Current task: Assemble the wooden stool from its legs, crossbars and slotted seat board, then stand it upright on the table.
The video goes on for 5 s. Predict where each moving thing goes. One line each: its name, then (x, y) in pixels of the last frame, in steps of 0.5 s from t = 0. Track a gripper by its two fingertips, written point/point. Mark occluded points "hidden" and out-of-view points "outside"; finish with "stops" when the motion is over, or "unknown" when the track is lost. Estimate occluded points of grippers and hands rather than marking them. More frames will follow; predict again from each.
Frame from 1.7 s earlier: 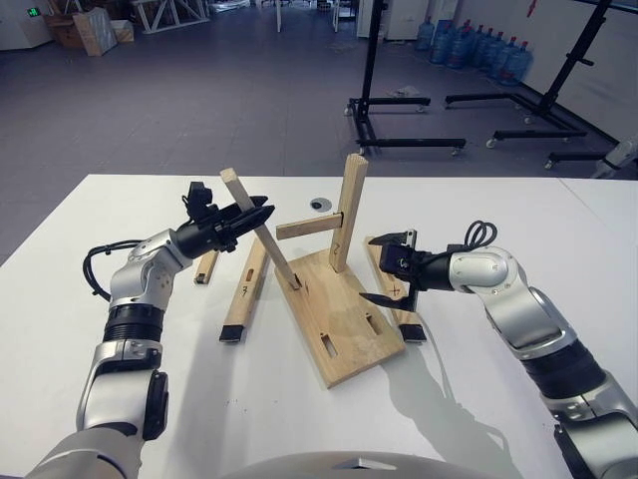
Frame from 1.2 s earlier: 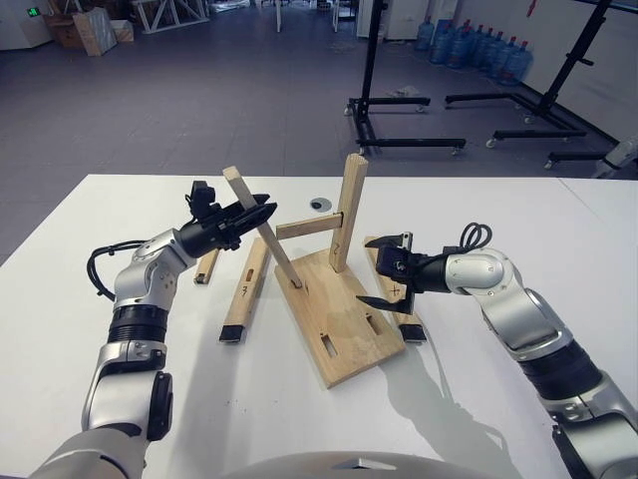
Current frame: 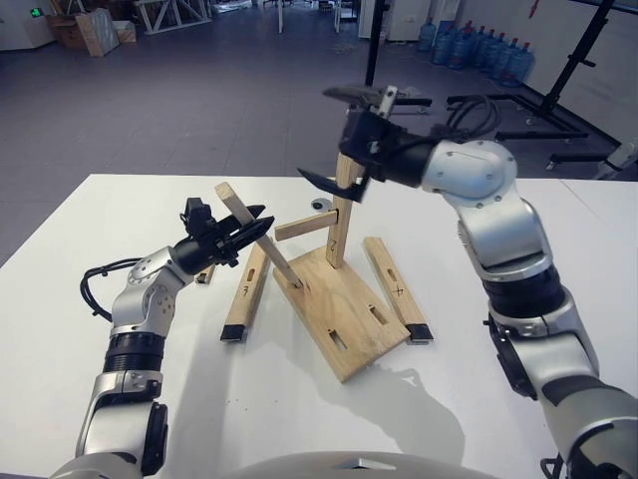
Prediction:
slotted wooden seat board: (339, 309) (342, 312) (345, 314) (346, 315) (349, 316) (353, 317) (355, 317) (351, 315) (349, 313) (349, 313) (355, 311)
wooden stool leg: (260, 237) (267, 236) (274, 236) (278, 235) (280, 235) (283, 235) (287, 234) (289, 234) (289, 235) (290, 236) (299, 233)
wooden leg marked 2: (343, 210) (348, 211) (354, 213) (358, 214) (361, 215) (363, 216) (366, 217) (367, 216) (365, 216) (362, 216) (370, 214)
short wooden crossbar: (307, 225) (312, 226) (317, 228) (321, 228) (324, 228) (326, 229) (329, 230) (329, 229) (326, 231) (323, 234) (332, 231)
left gripper: (265, 207)/(274, 218) (274, 207)/(282, 219) (283, 207)/(291, 220) (288, 208)/(296, 221) (291, 208)/(298, 220) (292, 208)/(300, 219) (296, 210)/(304, 220) (300, 212)/(308, 224) (301, 215)/(309, 227) (301, 216)/(310, 229) (310, 213)/(319, 226)
right gripper: (297, 169)/(322, 92) (294, 174)/(313, 103) (290, 179)/(305, 113) (289, 182)/(302, 119) (290, 184)/(303, 123) (292, 187)/(305, 127) (294, 187)/(308, 127) (296, 186)/(311, 126) (302, 193)/(315, 138) (309, 204)/(321, 159) (309, 171)/(323, 111)

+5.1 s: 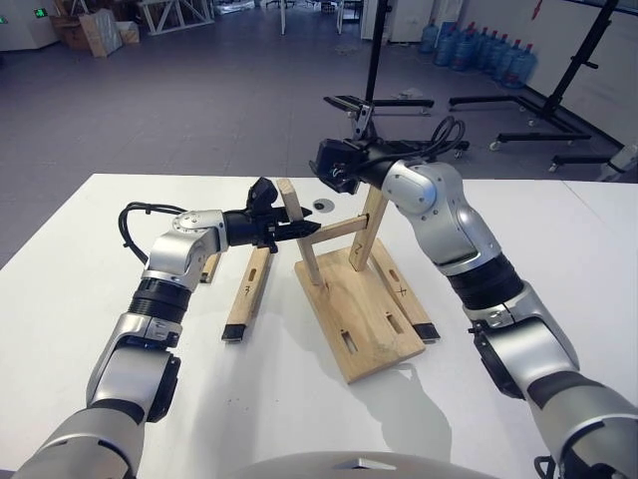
short wooden crossbar: (209, 258) (209, 258) (209, 258) (209, 258) (208, 258) (178, 192) (148, 125) (219, 64) (293, 46) (307, 57) (313, 60)
left gripper: (312, 212)/(321, 226) (308, 220)/(318, 235) (275, 238)/(295, 263) (153, 234)/(213, 233) (176, 264)/(214, 263) (154, 199)/(186, 199) (132, 134)/(157, 134) (207, 68)/(229, 72) (280, 48)/(301, 59) (293, 59)/(315, 69) (299, 63)/(321, 74)
right gripper: (309, 162)/(323, 98) (325, 214)/(334, 164) (321, 213)/(333, 162) (434, 0)/(503, 0) (435, 76)/(533, 55) (440, 77)/(539, 56) (445, 78)/(544, 57) (373, 56)/(409, 23) (324, 42)/(316, 0) (325, 37)/(318, 0) (324, 35)/(314, 3)

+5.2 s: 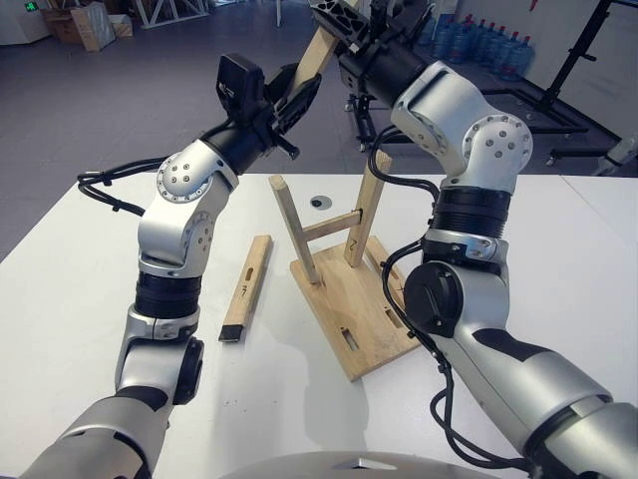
short wooden crossbar: (314, 59) (314, 62) (374, 129) (433, 239) (421, 245) (412, 250) (411, 250) (410, 251) (414, 249) stops
left gripper: (300, 64)/(321, 74) (300, 64)/(325, 78) (222, 97)/(247, 109) (124, 117)/(137, 108) (154, 135)/(166, 127) (179, 151)/(189, 142) (181, 156)/(195, 142) (183, 162)/(200, 142) (183, 164)/(203, 142) (189, 159)/(210, 137) (189, 157)/(211, 136)
right gripper: (323, 35)/(311, 5) (318, 31)/(308, 18) (377, 101)/(369, 92) (436, 217)/(432, 212) (422, 221)/(426, 220) (410, 224)/(420, 227) (406, 226)/(417, 228) (402, 228)/(415, 230) (399, 246)/(416, 247) (443, 147)/(471, 148) (474, 73)/(501, 72)

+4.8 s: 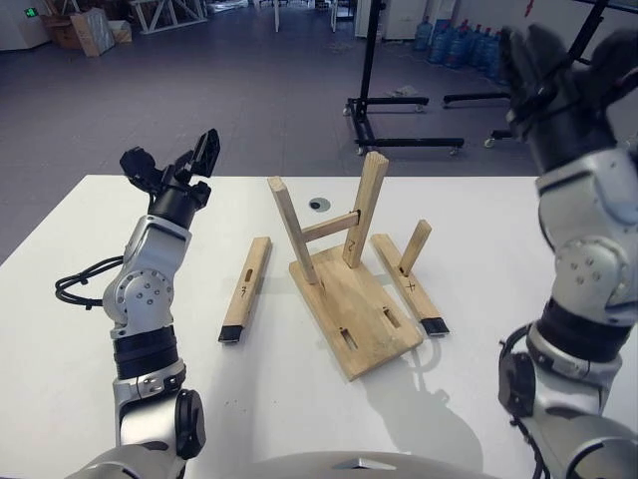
short wooden crossbar: (415, 249) (416, 249) (417, 249) (421, 250) (416, 250) (412, 251) (410, 251) (504, 148) (491, 84) (413, 106) (391, 124)
wooden leg marked 4: (409, 282) (409, 282) (410, 283) (415, 285) (410, 285) (407, 284) (405, 284) (447, 187) (384, 131) (305, 154) (291, 173)
left gripper: (193, 150)/(214, 129) (182, 168)/(206, 147) (184, 169)/(208, 148) (176, 180)/(200, 158) (175, 255)/(225, 247) (179, 282)/(237, 280) (186, 277)/(241, 275) (230, 217)/(258, 214) (282, 174)/(298, 170) (307, 155)/(313, 142) (315, 141)/(311, 123)
right gripper: (503, 28)/(535, 25) (429, 141)/(450, 143) (416, 164)/(435, 167) (513, 35)/(538, 36) (442, 217)/(471, 211) (410, 293)/(440, 286) (405, 300)/(431, 293) (451, 226)/(478, 219) (417, 204)/(441, 189) (352, 238)/(371, 216) (336, 251)/(353, 229)

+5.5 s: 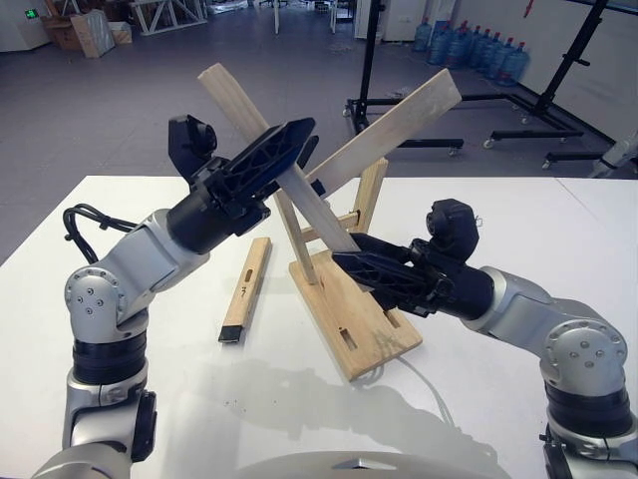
slotted wooden seat board: (353, 308) (353, 308) (352, 309) (352, 309) (329, 310) (329, 310) (331, 313) (334, 316) stops
wooden leg marked 2: (364, 212) (364, 212) (364, 212) (364, 213) (366, 222) (366, 222) (369, 223) (373, 225) stops
short wooden crossbar: (384, 135) (368, 147) (362, 186) (359, 231) (321, 231) (343, 288) (346, 302) (350, 315) (352, 323) stops
wooden leg marked 4: (289, 185) (293, 195) (296, 223) (299, 255) (262, 239) (280, 289) (284, 302) (288, 314) (290, 321) stops
left gripper: (318, 138)/(315, 120) (310, 144)/(311, 132) (313, 172)/(318, 173) (319, 207)/(329, 221) (286, 204)/(296, 223) (309, 256)/(313, 284) (291, 274)/(297, 314) (273, 292)/(282, 343) (245, 290)/(269, 332) (212, 274)/(262, 282) (219, 302)/(260, 306)
right gripper: (332, 256)/(349, 234) (327, 263)/(341, 238) (360, 288)/(375, 257) (402, 317)/(421, 280) (394, 313)/(418, 277) (389, 309)/(413, 276) (386, 315)/(408, 281) (383, 322)/(404, 286) (386, 320)/(410, 287) (394, 313)/(425, 286) (387, 322)/(414, 290)

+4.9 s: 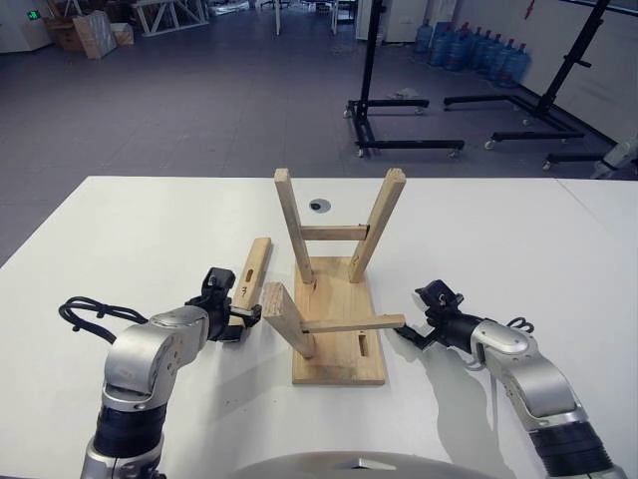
wooden leg marked 3: (246, 288) (246, 288) (244, 285) (145, 106) (237, 91) (330, 76) (354, 86) (362, 104) (371, 120) (386, 117) (460, 102)
left gripper: (217, 302)/(260, 306) (226, 302)/(257, 304) (229, 298)/(250, 300) (127, 143)/(161, 141) (215, 130)/(243, 134) (303, 117)/(326, 128) (323, 134)/(344, 149) (327, 157)/(346, 175) (333, 170)/(352, 191) (330, 168)/(348, 189) (317, 161)/(329, 182)
right gripper: (389, 324)/(415, 290) (381, 313)/(412, 287) (380, 314)/(411, 288) (431, 266)/(471, 252) (411, 161)/(437, 138) (391, 55)/(403, 23) (390, 37)/(399, 0) (385, 37)/(398, 0) (356, 23)/(385, 0) (378, 20)/(386, 4) (469, 45)/(460, 22)

